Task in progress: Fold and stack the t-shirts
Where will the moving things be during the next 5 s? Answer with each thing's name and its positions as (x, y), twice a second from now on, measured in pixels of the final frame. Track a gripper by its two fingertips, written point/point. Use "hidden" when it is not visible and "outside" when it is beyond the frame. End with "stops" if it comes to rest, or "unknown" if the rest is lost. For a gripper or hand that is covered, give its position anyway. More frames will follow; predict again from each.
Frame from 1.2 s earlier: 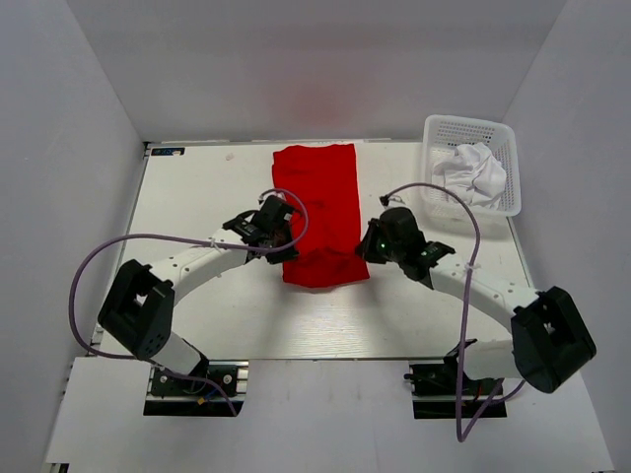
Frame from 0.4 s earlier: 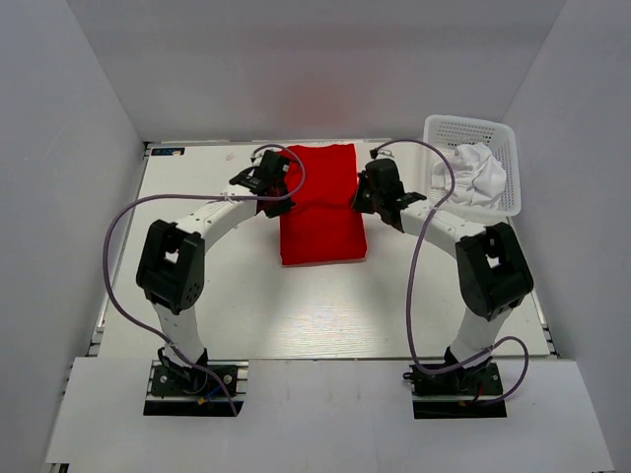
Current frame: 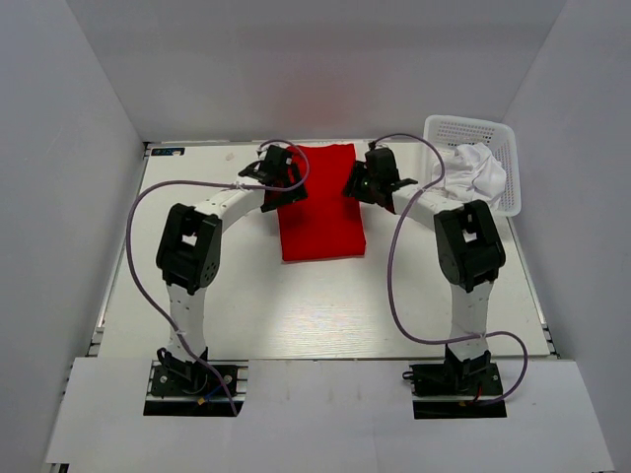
red t-shirt: (319, 202) (319, 202) (319, 202) (319, 202) (322, 216) (323, 241) (323, 243) (324, 236) (321, 227) (319, 224) (320, 221)
robot's left gripper: (275, 206)/(300, 198) (267, 216)/(295, 209) (280, 258)/(303, 254) (292, 255)/(292, 255) (290, 258)/(290, 258) (288, 266)/(288, 266) (286, 247)/(286, 247) (284, 217)/(284, 217) (265, 196)/(291, 186) (278, 186)/(303, 178) (285, 200)/(307, 191)
robot's right gripper: (343, 191)/(356, 195) (346, 208)/(370, 213) (350, 247)/(372, 252) (352, 246)/(357, 247) (363, 253)/(363, 253) (373, 262)/(373, 262) (367, 239)/(367, 239) (362, 209)/(362, 209) (344, 181)/(363, 189) (331, 179)/(350, 183) (328, 183)/(346, 191)

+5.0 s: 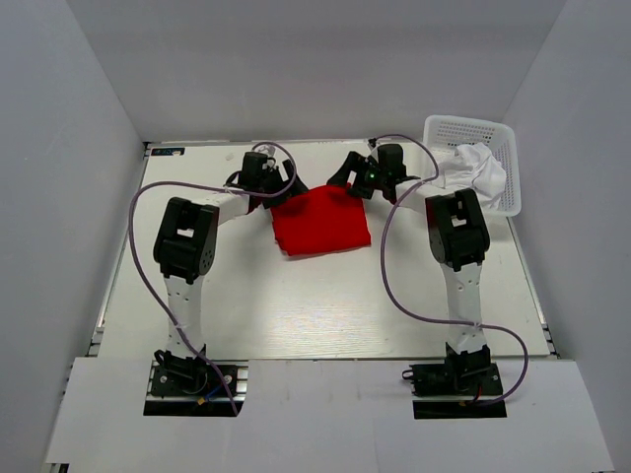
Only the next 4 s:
red t-shirt: (320, 221) (320, 219) (322, 219) (317, 216) (269, 200) (213, 184) (193, 181) stops
robot's left gripper: (285, 200)/(307, 191) (277, 185)/(301, 178) (280, 222)/(303, 217) (288, 221)/(291, 220) (230, 198)/(233, 198) (178, 176)/(180, 176) (152, 165)/(170, 170) (169, 164)/(199, 160) (238, 230)/(265, 227)
robot's right gripper: (328, 183)/(346, 191) (335, 174)/(355, 179) (354, 195)/(376, 197) (364, 198)/(388, 199) (363, 205)/(388, 207) (358, 196)/(383, 197) (358, 199)/(383, 201) (363, 205)/(389, 207) (373, 242)/(397, 244)

